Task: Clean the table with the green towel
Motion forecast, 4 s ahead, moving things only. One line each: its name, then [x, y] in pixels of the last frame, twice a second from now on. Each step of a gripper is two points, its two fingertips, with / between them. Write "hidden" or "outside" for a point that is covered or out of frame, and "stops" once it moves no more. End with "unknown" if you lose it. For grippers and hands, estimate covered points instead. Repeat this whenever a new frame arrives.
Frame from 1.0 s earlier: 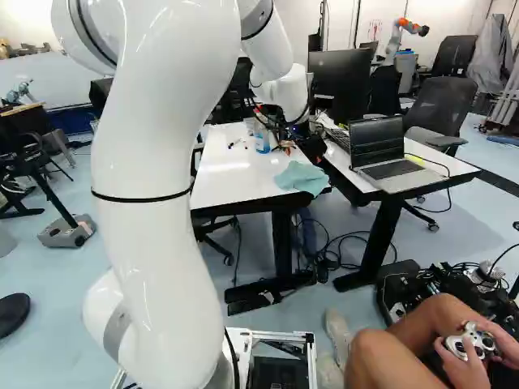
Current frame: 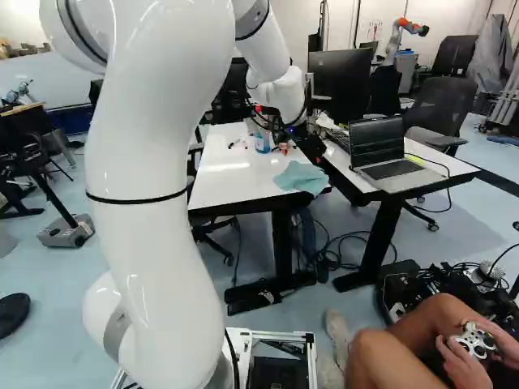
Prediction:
robot's right gripper: [291, 155]/[321, 162] [285, 157]/[315, 163] [276, 159]/[306, 165] [262, 164]/[293, 168] [247, 171]/[279, 174] [234, 178]/[268, 179] [226, 183]/[261, 184] [222, 186]/[258, 186] [221, 186]/[257, 186]

